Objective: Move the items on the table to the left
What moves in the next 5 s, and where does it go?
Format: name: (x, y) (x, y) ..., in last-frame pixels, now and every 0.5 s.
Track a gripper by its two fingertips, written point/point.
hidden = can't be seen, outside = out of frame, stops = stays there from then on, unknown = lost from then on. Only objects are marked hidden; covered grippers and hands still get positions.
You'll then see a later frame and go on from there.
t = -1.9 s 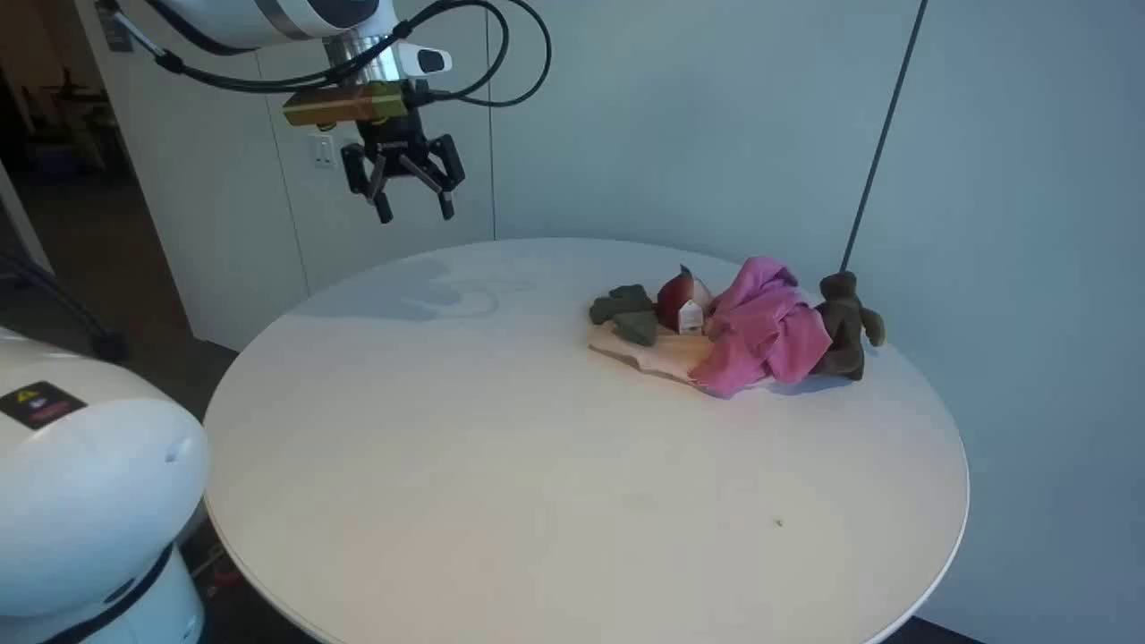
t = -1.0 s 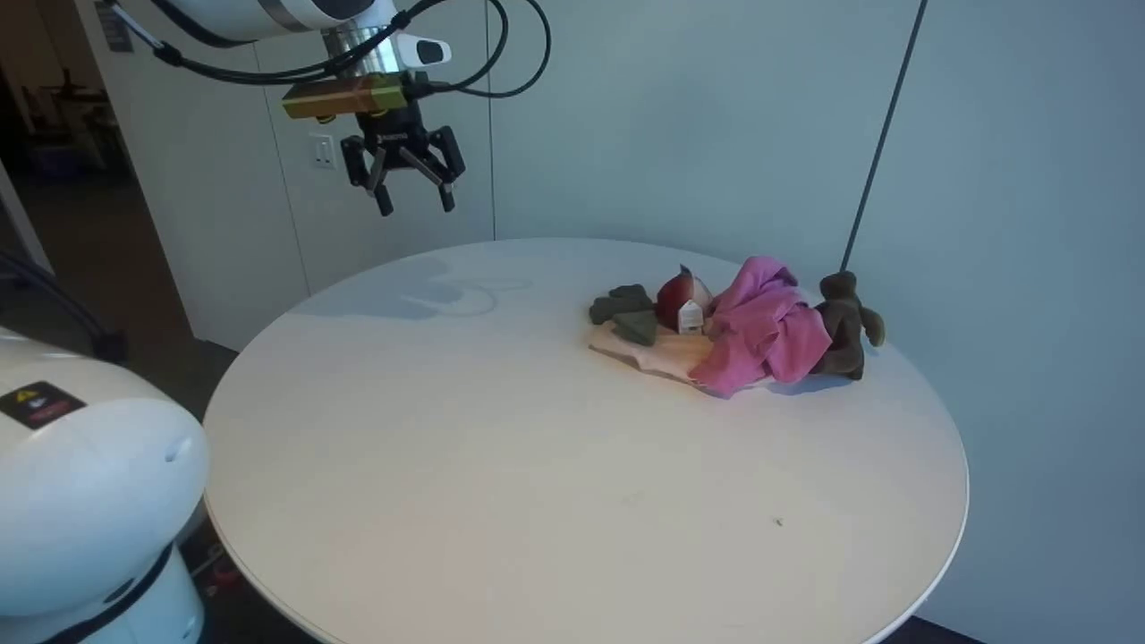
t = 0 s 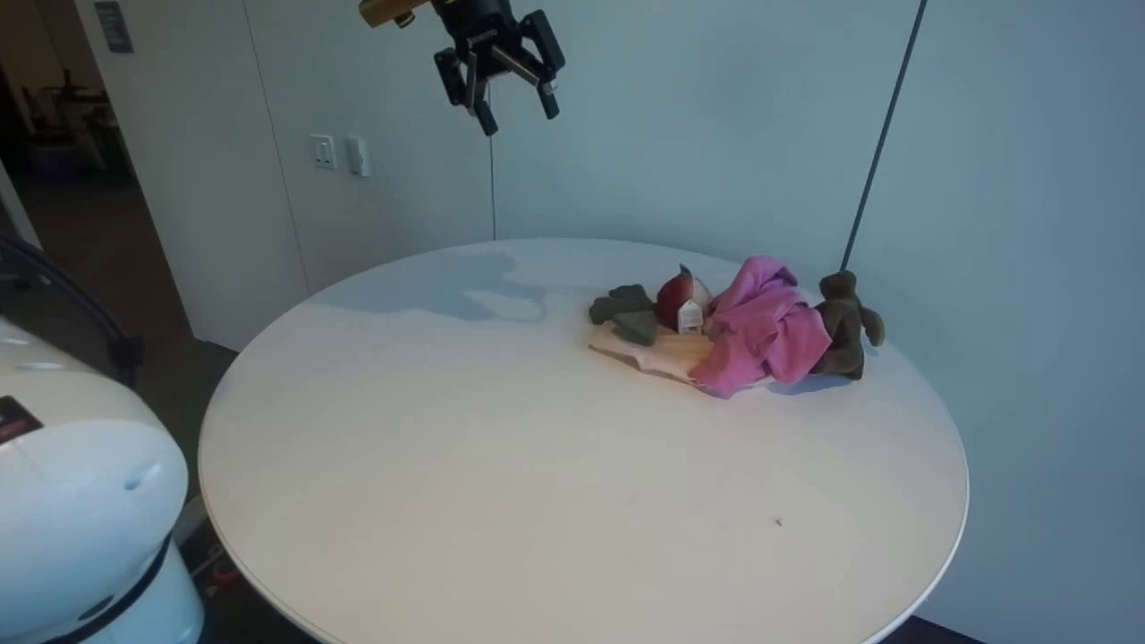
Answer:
pink cloth: (760, 327) (760, 327) (760, 327) (760, 327) (760, 327) (760, 327) (762, 337) (781, 310) (807, 269) (794, 370) (794, 370)
gripper: (551, 116)/(493, 133) (749, 40)/(662, 64) (788, 127)/(705, 125) (797, 202)/(724, 197) (842, 256)/(766, 243) (771, 275)/(709, 257) (775, 327)/(718, 304) (782, 309)/(759, 299) (841, 223)/(834, 221) (824, 25)/(816, 25) outside

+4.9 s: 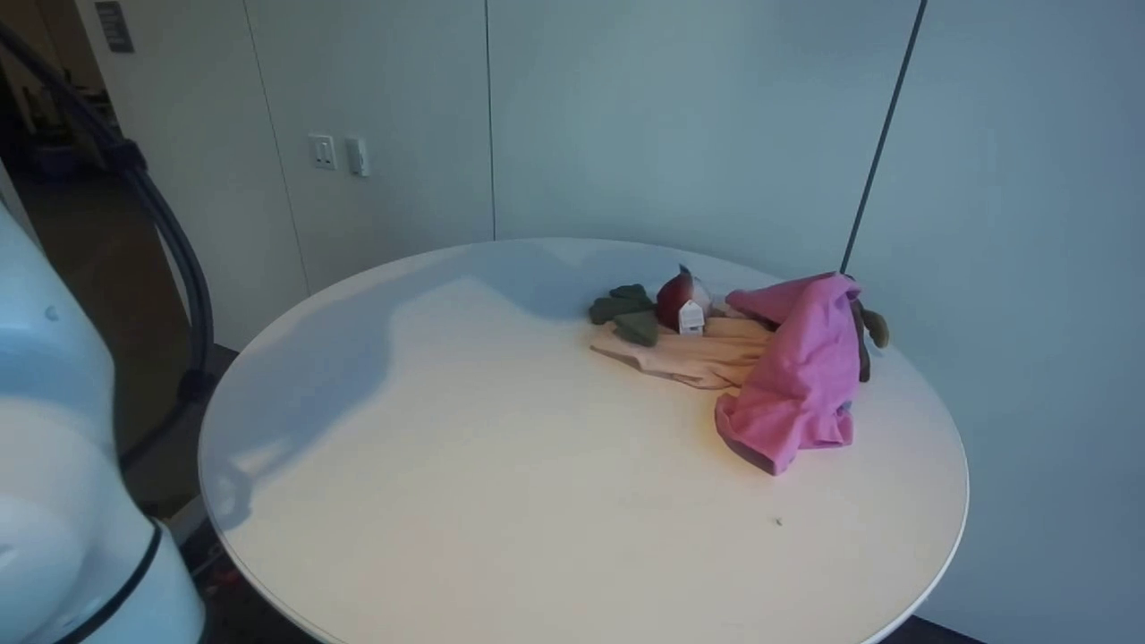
pink cloth: (794, 370) (794, 370) (794, 370) (794, 370) (792, 373) (789, 377) (805, 336) (766, 192) (674, 193) (587, 210) (533, 230)
gripper: outside (732, 47)/(666, 41) (814, 194)/(731, 190) (882, 270)/(797, 261) (836, 322)/(774, 303) (812, 331)/(792, 322) (838, 259)/(832, 257) (791, 100)/(783, 100) (680, 85)/(674, 87) (604, 161)/(599, 161) (543, 172)/(539, 171)

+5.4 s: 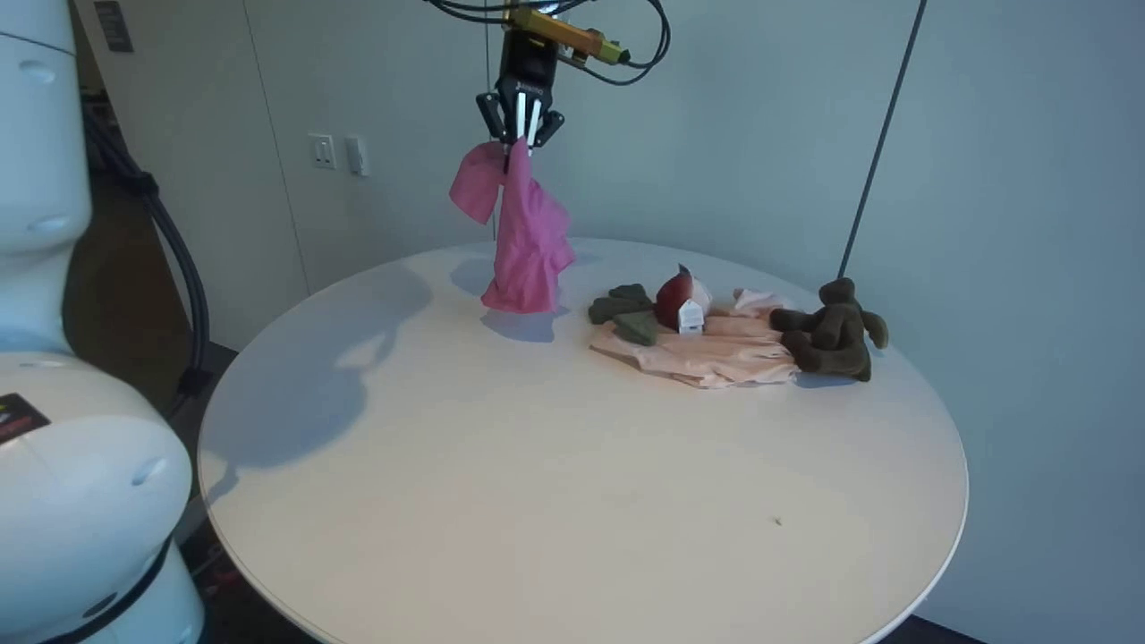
pink cloth: (521, 229) (497, 259) (496, 274) (496, 287) (496, 297) stops
peach cloth: (705, 342) (705, 342) (705, 342) (705, 342) (705, 342) (705, 342) (701, 346) (722, 326) (731, 272) (694, 201) (595, 209)
brown plush moose: (832, 333) (832, 333) (832, 333) (832, 333) (832, 333) (833, 334) (820, 337) (848, 340) (899, 366) (936, 422) (936, 422)
gripper: (516, 175)/(512, 174) (497, 203)/(491, 202) (560, 167)/(521, 163) (733, 130)/(663, 130) (758, 199)/(695, 193) (777, 308)/(722, 294) (766, 333)/(729, 322) (775, 304)/(769, 303) (834, 158)/(826, 158) (693, 55)/(686, 55) (572, 94)/(566, 94)

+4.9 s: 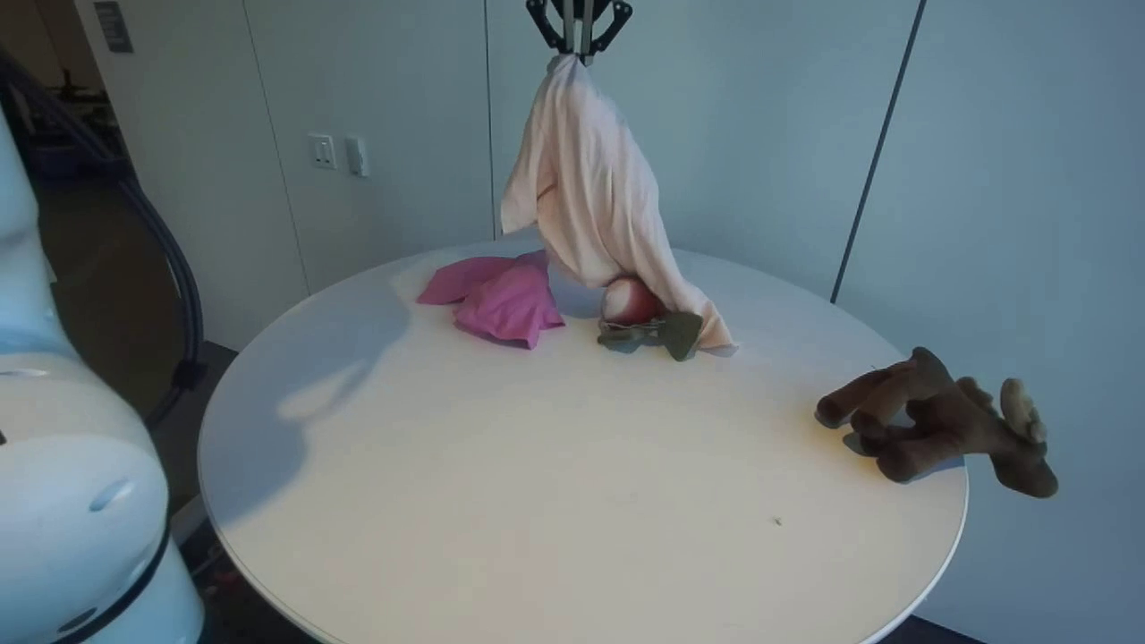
peach cloth: (599, 207) (566, 219) (508, 232) (512, 289) stops
red plush radish with green leaves: (644, 317) (639, 313) (618, 308) stops
brown plush moose: (936, 422) (936, 422) (936, 422) (936, 422) (936, 422) (936, 422) (936, 422) (936, 422) (936, 423) (928, 390) (900, 287)
gripper: (581, 86)/(574, 86) (516, 116)/(510, 115) (481, 123)/(473, 122) (558, 143)/(518, 134) (702, 140)/(637, 138) (856, 202)/(771, 204) (872, 256)/(788, 255) (907, 357)/(819, 338) (904, 392)/(825, 361) (907, 453)/(869, 424) (934, 403)/(923, 395)

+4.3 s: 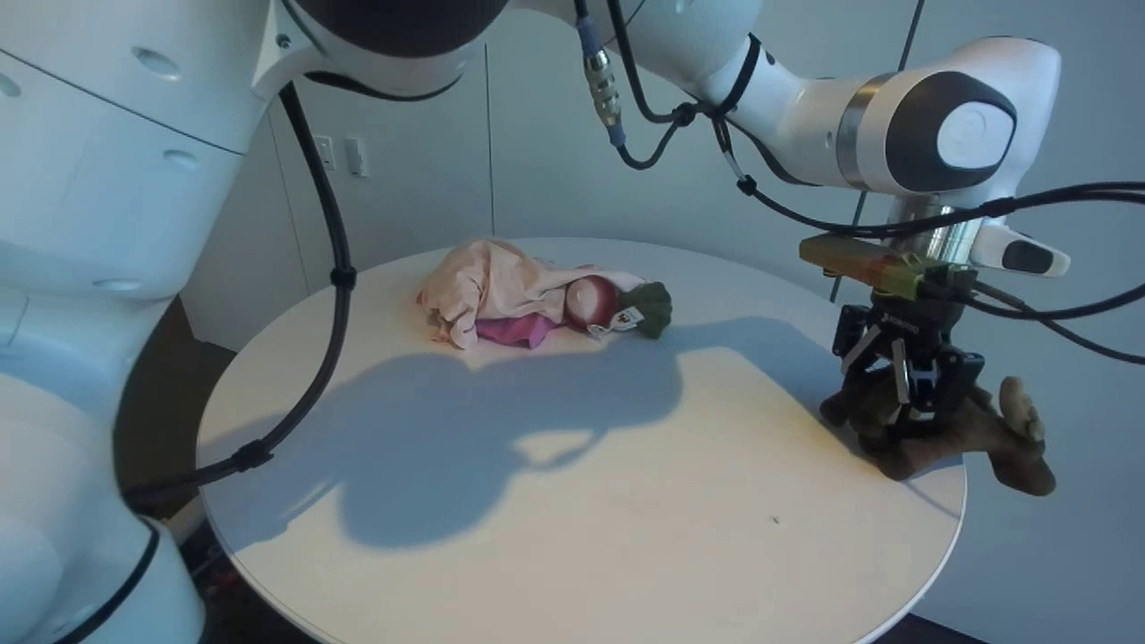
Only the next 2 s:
brown plush moose: (937, 424) (909, 321) (881, 218) (816, 131) (605, 107)
gripper: (903, 437)/(850, 403) (914, 436)/(900, 425) (938, 288)/(923, 284) (789, 140)/(776, 139) (593, 123)/(584, 123)

